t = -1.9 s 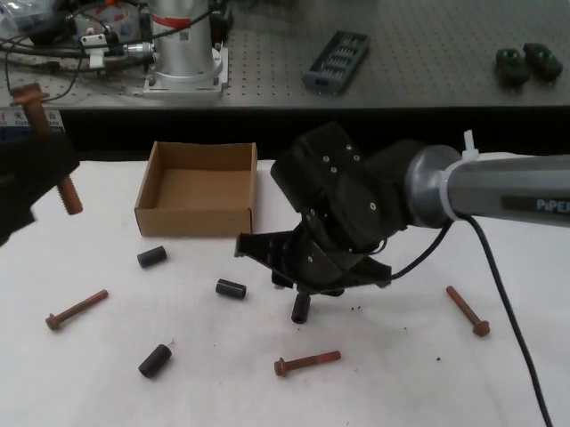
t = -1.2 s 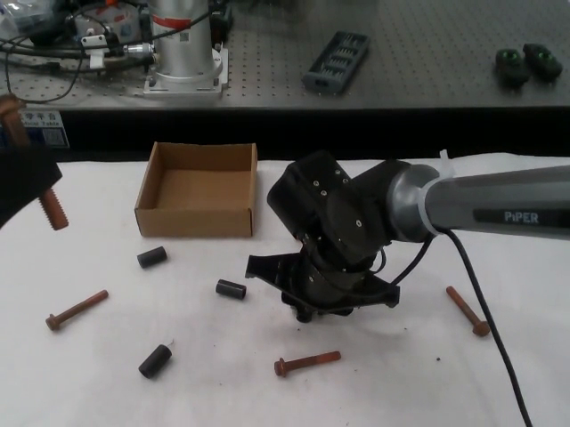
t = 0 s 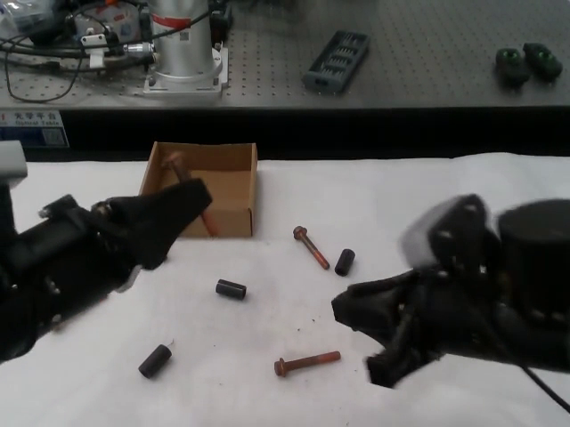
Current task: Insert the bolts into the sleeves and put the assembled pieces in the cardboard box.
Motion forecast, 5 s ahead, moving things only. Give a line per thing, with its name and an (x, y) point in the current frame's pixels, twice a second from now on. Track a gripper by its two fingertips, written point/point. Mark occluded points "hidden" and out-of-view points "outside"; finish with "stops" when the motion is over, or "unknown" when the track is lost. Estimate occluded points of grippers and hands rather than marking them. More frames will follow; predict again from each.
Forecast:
rusty bolt: (193, 195) (234, 169) (246, 169) (269, 183) (280, 184) (285, 182) (290, 183) (291, 191) (288, 197) (269, 181) (225, 176)
black sleeve: (346, 310) (330, 313) (305, 296) (300, 280) (300, 266) (301, 253) (301, 242) (300, 239) (295, 226) (268, 181) (220, 166)
left gripper: (199, 189)/(206, 196) (240, 165)/(247, 173) (251, 166)/(257, 175) (275, 179)/(279, 189) (285, 182)/(288, 191) (290, 181)/(294, 190) (296, 181)/(300, 191) (291, 186)/(300, 201) (263, 186)/(282, 216) (177, 194)/(201, 216) (121, 218)/(147, 233)
right gripper: (339, 304)/(341, 316) (324, 303)/(325, 317) (296, 285)/(302, 301) (290, 267)/(296, 285) (290, 252)/(296, 271) (291, 239)/(296, 257) (291, 227)/(297, 246) (290, 224)/(295, 243) (286, 212)/(290, 230) (262, 172)/(263, 185) (214, 160)/(215, 169)

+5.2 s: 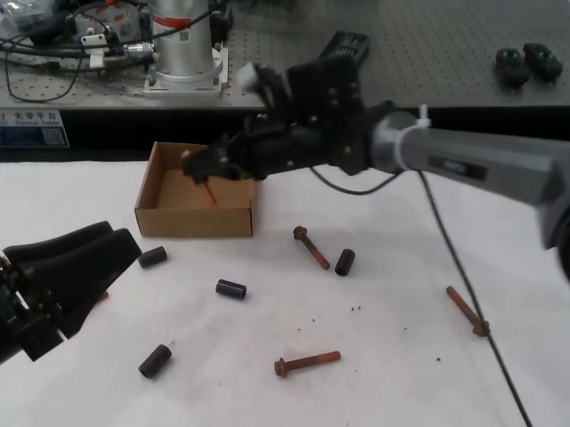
rusty bolt: (200, 177) (209, 188) (198, 170) (208, 163) (205, 188) stops
black sleeve: (195, 168) (206, 181) (193, 163) (205, 157) (215, 193) stops
left gripper: (107, 232)/(134, 244) (98, 219)/(124, 229) (107, 226)/(128, 238) (113, 236)/(133, 246) (89, 213)/(109, 233) (88, 199)/(105, 209) (82, 188)/(93, 195) (86, 201)/(96, 208) (88, 208)/(99, 214) (91, 213)/(101, 220) (91, 213)/(101, 220)
right gripper: (188, 163)/(190, 171) (192, 175)/(197, 183) (183, 155)/(186, 164) (192, 152)/(197, 160) (196, 143)/(220, 156) (242, 210)/(261, 217) (269, 313)/(289, 326) (284, 358)/(308, 373) (304, 361)/(330, 375) (319, 365)/(343, 375) (308, 369)/(329, 375)

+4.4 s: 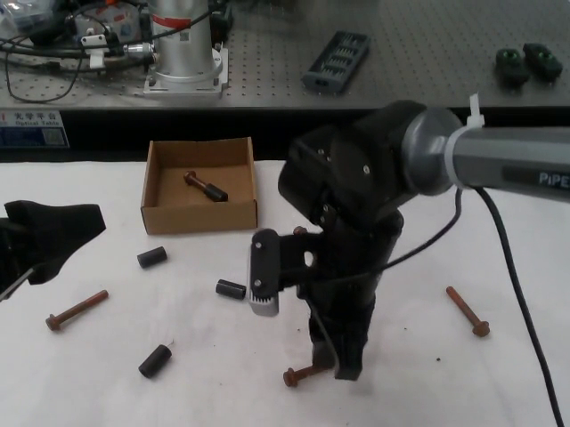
rusty bolt: (315, 370) (310, 373) (305, 375) (300, 378) (219, 405) (169, 422) (166, 424) stops
left gripper: (91, 213)/(101, 220) (91, 213)/(101, 220) (91, 213)/(101, 220) (91, 213)/(101, 220) (37, 212)/(46, 219) (35, 251)/(36, 265) (112, 351)/(94, 379) (139, 417)/(113, 425) (171, 420)/(137, 425) (174, 415)/(142, 425) (181, 419)/(153, 425)
right gripper: (321, 364)/(346, 375) (310, 368)/(332, 375) (300, 373)/(317, 374) (289, 377)/(302, 374) (212, 355)/(226, 384) (205, 325)/(226, 366) (304, 281)/(338, 308) (354, 271)/(389, 295) (357, 273)/(389, 296) (354, 270)/(385, 292) (361, 292)/(392, 314)

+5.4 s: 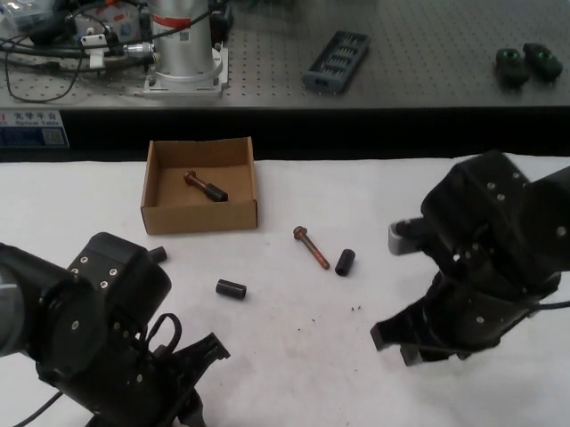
rusty bolt: hidden hidden hidden (158, 257) (91, 216) (24, 174) (25, 180) (26, 185) (27, 187) (49, 176) (153, 129)
black sleeve: (345, 262) (345, 262) (345, 262) (345, 262) (345, 262) (345, 262) (345, 262) (346, 263) (353, 265) (356, 269) (348, 264)
left gripper: (202, 425)/(174, 425) (190, 425)/(173, 425) (183, 393)/(171, 395) (169, 253)/(164, 261) (101, 207)/(101, 217) (34, 161)/(37, 172) (35, 167)/(39, 178) (37, 173)/(41, 183) (38, 173)/(43, 184) (59, 165)/(64, 175) (165, 125)/(168, 136)
right gripper: (377, 338)/(409, 360) (381, 295)/(405, 312) (379, 289)/(401, 306) (368, 262)/(385, 279) (356, 253)/(377, 266) (344, 245)/(370, 254) (337, 255)/(362, 263) (334, 265)/(355, 272) (343, 277)/(362, 281) (348, 283)/(364, 286) (342, 280)/(350, 287)

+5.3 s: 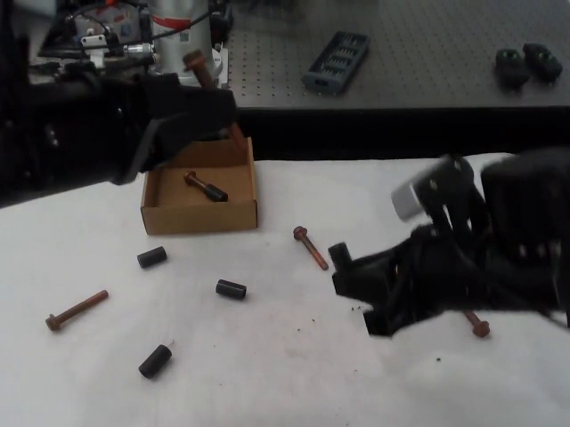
rusty bolt: (216, 101) (259, 129) (285, 163) (288, 174) (312, 202) (304, 193) (297, 197) (291, 205) (291, 213) (294, 215) (281, 199)
black sleeve: (343, 262) (329, 281) (320, 262) (317, 249) (289, 273) (299, 272) (302, 270) (304, 269) (305, 267) (304, 259) (285, 225)
left gripper: (228, 101)/(231, 112) (268, 129)/(271, 139) (292, 163)/(295, 172) (295, 175)/(297, 183) (320, 204)/(322, 212) (312, 195)/(314, 202) (306, 199)/(308, 206) (300, 206)/(303, 213) (299, 215)/(302, 222) (302, 218)/(304, 225) (240, 185)/(240, 203)
right gripper: (338, 278)/(341, 287) (325, 299)/(326, 309) (316, 282)/(316, 292) (312, 270)/(312, 280) (286, 295)/(286, 305) (294, 293)/(294, 302) (297, 291)/(297, 300) (298, 290)/(298, 299) (300, 287)/(301, 296) (298, 280)/(298, 289) (280, 244)/(280, 253)

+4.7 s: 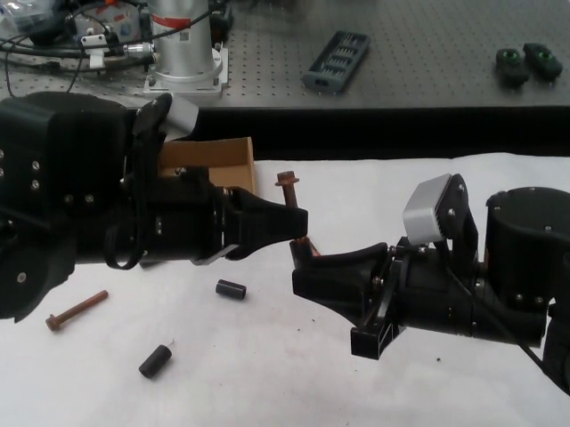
rusty bolt: (295, 216) (271, 187) (248, 158) (218, 158) (220, 173) (223, 177) (222, 180) (226, 183) (231, 194) stops
black sleeve: (303, 256) (274, 204) (245, 153) (215, 151) (217, 165) (219, 169) (219, 173) (223, 176) (231, 192) stops
left gripper: (303, 219)/(305, 226) (198, 162)/(198, 187) (92, 105)/(91, 148) (43, 165)/(43, 211) (46, 211)/(21, 258) (11, 244)/(13, 258) (11, 258)/(12, 273) (12, 254)/(14, 271) (17, 240)/(23, 268) (72, 184)/(82, 211) (112, 198)/(81, 232)
right gripper: (297, 278)/(297, 286) (268, 222)/(269, 231) (238, 167)/(241, 176) (211, 160)/(215, 167) (202, 158)/(215, 177) (205, 162)/(217, 181) (206, 168)/(217, 185) (211, 161)/(223, 177) (227, 131)/(241, 147) (264, 169)/(290, 183) (282, 223)/(312, 241)

